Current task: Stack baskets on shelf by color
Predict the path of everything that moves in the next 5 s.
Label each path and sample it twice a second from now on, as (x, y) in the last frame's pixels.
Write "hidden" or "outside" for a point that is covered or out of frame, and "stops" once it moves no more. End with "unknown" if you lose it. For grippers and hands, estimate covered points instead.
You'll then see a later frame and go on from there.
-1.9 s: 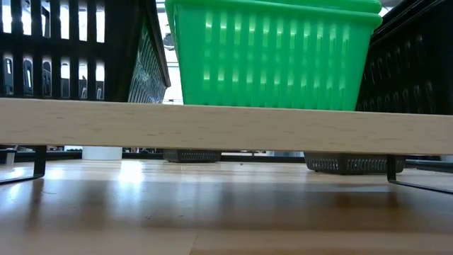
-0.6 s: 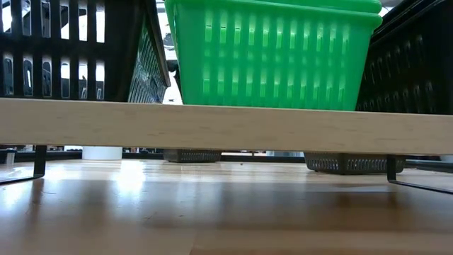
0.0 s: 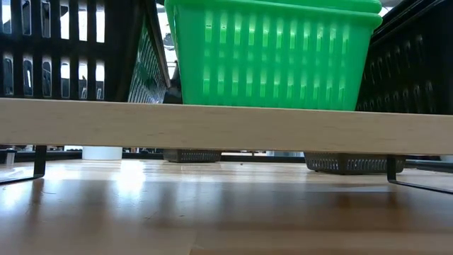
black slotted plastic basket: (193, 145) (193, 145) (185, 143) (178, 142) (172, 134) (167, 92) (131, 41) (84, 44) (69, 48) stops

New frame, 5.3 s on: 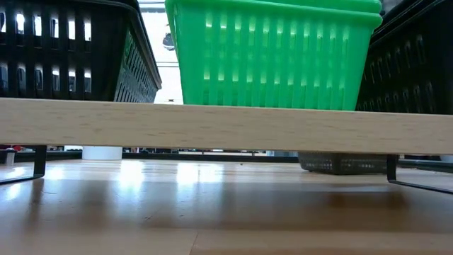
black slotted plastic basket: (348, 147) (277, 147) (277, 147) (277, 147) (277, 147) (277, 147) (277, 146) (276, 145) hidden hidden hidden

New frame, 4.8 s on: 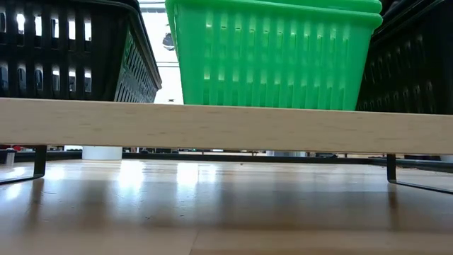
black slotted plastic basket: hidden (183, 21) (125, 23) (79, 26) (76, 33) (76, 36) (75, 41) (74, 45) stops

